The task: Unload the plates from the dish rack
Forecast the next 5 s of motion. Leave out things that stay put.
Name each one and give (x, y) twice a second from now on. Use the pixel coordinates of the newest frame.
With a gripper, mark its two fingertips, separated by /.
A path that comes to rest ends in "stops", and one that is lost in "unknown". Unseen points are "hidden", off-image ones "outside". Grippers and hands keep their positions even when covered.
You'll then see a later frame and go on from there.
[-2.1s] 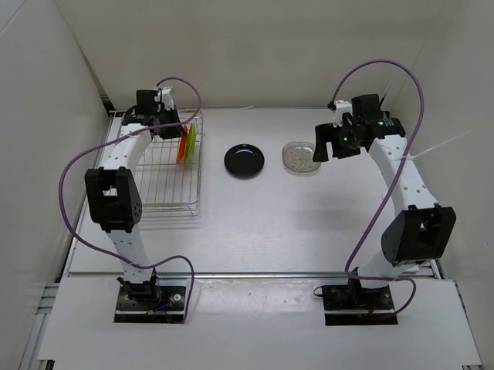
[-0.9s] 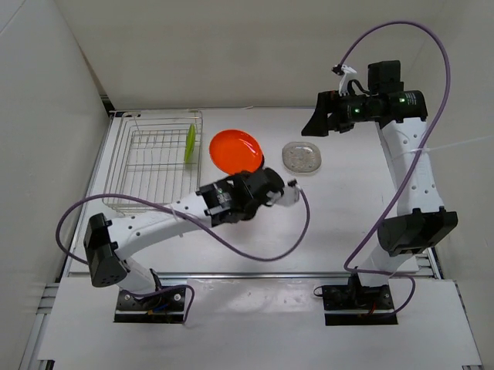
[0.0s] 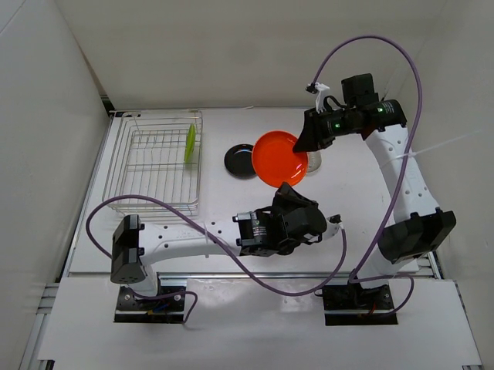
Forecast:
orange plate: (279, 159) (277, 154) (277, 154) (276, 150) (273, 141) (259, 148) (254, 151) (246, 157) stops
robot's left gripper: (286, 184)/(286, 184) (282, 178)/(281, 178) (281, 164)/(279, 179) (274, 152)/(275, 181) (167, 120)/(190, 136) (163, 133)/(187, 139) (169, 136)/(192, 142) (168, 141)/(192, 146) (176, 141)/(196, 143) (182, 135)/(198, 136) (189, 136)/(197, 136)
robot's right gripper: (292, 150)/(295, 148) (295, 142)/(296, 142) (296, 142)/(296, 142) (310, 132)/(310, 132) (292, 138)/(292, 138) (274, 147)/(274, 147) (272, 148)/(272, 148) (260, 150)/(273, 152) (271, 140)/(293, 140) (287, 147)/(310, 143) (290, 147)/(313, 143)

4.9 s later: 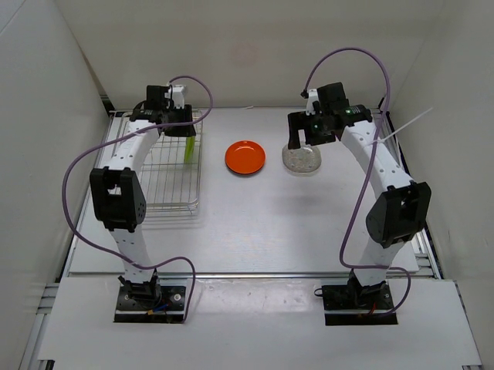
green plate: (190, 143) (190, 143) (190, 140) (214, 139) (257, 156) (284, 155) (283, 152) (290, 149) (297, 135) (270, 141) (259, 151)
robot's left gripper: (185, 134)/(196, 134) (193, 139)/(196, 139) (194, 137)/(195, 137) (208, 120)/(209, 121) (259, 175)/(259, 176) (286, 175)/(285, 176) (285, 166)/(285, 168) (279, 157)/(276, 181) (229, 126)/(241, 152) (151, 116)/(176, 123) (156, 121)/(180, 128)
robot's right gripper: (290, 147)/(313, 143) (290, 147)/(313, 142) (290, 147)/(313, 143) (294, 139)/(318, 136) (291, 142)/(310, 139) (298, 145)/(298, 145) (301, 136)/(301, 136) (310, 139)/(310, 139) (320, 131)/(320, 131) (281, 134)/(281, 134) (276, 141)/(276, 141)

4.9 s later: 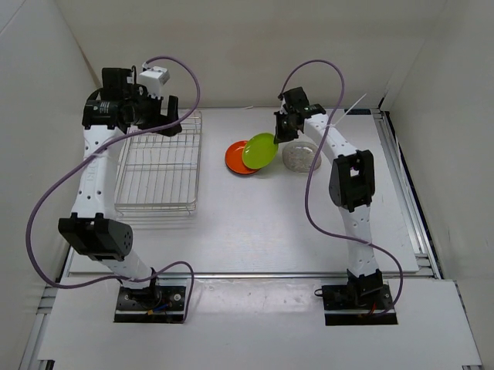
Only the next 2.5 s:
green plate: (260, 150) (256, 152) (244, 156) stops
robot's left gripper: (157, 122)/(181, 129) (155, 126)/(180, 132) (156, 129)/(180, 135) (144, 135)/(170, 137) (134, 136)/(161, 136) (123, 141)/(150, 140)
robot's right gripper: (276, 142)/(276, 142) (272, 142)/(272, 142) (266, 145)/(272, 145) (280, 128)/(304, 124) (360, 129)/(390, 131) (401, 155)/(434, 161)

